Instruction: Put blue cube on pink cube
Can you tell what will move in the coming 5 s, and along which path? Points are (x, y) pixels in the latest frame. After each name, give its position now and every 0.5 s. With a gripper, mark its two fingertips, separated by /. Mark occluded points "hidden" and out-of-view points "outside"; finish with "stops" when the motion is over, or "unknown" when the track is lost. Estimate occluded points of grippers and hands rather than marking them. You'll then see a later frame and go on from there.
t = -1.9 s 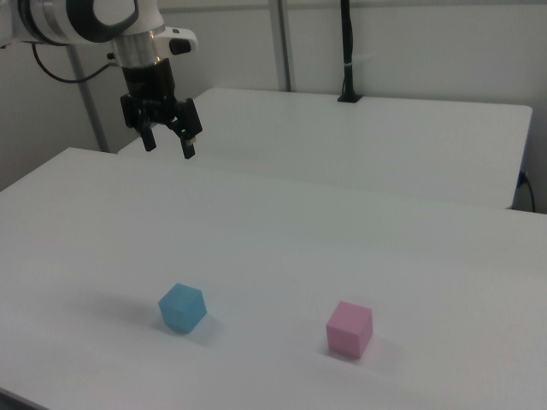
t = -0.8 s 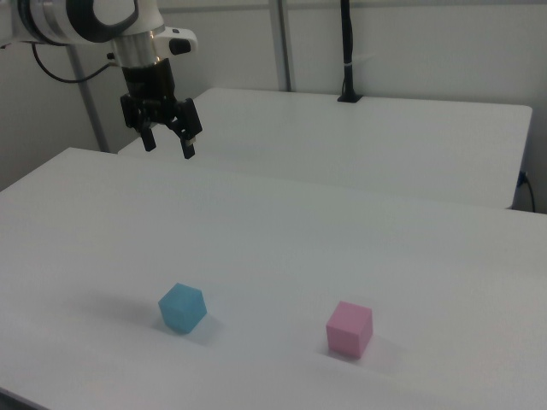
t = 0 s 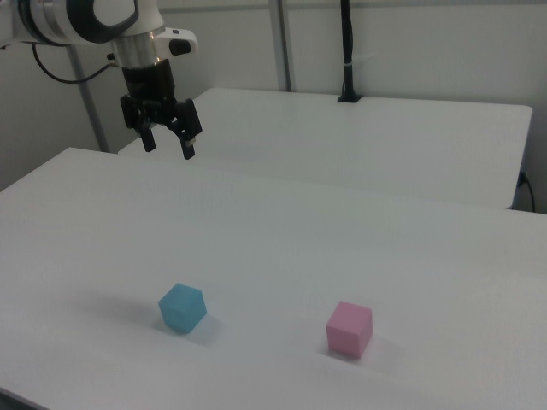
blue cube: (183, 308) (183, 308) (183, 308) (183, 308) (183, 308) (184, 310) (181, 294) (170, 253) (161, 213) (218, 236) (275, 260)
gripper: (189, 158)/(153, 151) (150, 177)/(113, 170) (156, 217)/(120, 209) (184, 276)/(150, 265) (198, 303)/(165, 292) (201, 311)/(169, 300) (201, 316)/(178, 309) (194, 287)/(171, 281) (176, 220)/(152, 217) (198, 217)/(171, 214) (314, 255)/(283, 251)

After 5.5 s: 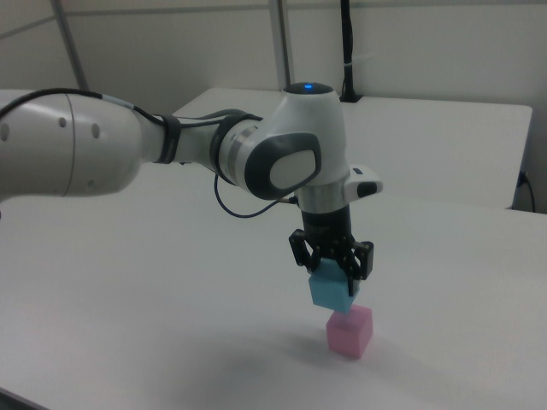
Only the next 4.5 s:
blue cube: (335, 284) (338, 294) (343, 297) (349, 296) (352, 299) (354, 302) stops
gripper: (354, 295)/(323, 288) (355, 303)/(324, 295) (366, 305)/(335, 298) (370, 305)/(338, 298) (369, 304)/(337, 298) (376, 303)/(329, 293) (376, 301)/(329, 292) (375, 273)/(326, 266) (251, 182)/(210, 177) (203, 165)/(165, 162)

